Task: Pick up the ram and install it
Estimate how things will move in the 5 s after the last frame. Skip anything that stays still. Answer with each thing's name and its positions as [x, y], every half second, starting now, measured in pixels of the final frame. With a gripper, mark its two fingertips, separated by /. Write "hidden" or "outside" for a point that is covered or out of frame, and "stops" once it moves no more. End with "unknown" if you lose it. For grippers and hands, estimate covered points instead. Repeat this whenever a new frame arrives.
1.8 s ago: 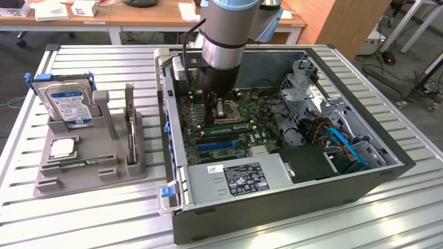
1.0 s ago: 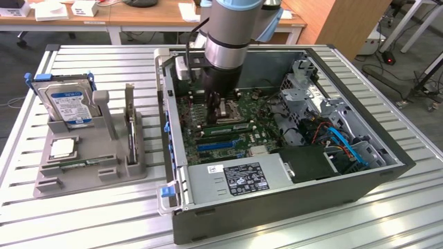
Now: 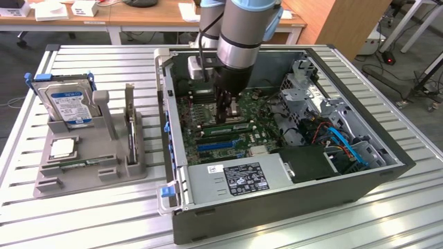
gripper: [219, 122]/[219, 122] [223, 121]/[223, 121] [228, 121]/[228, 121] [231, 121]/[231, 121] [233, 120]/[233, 120] stops

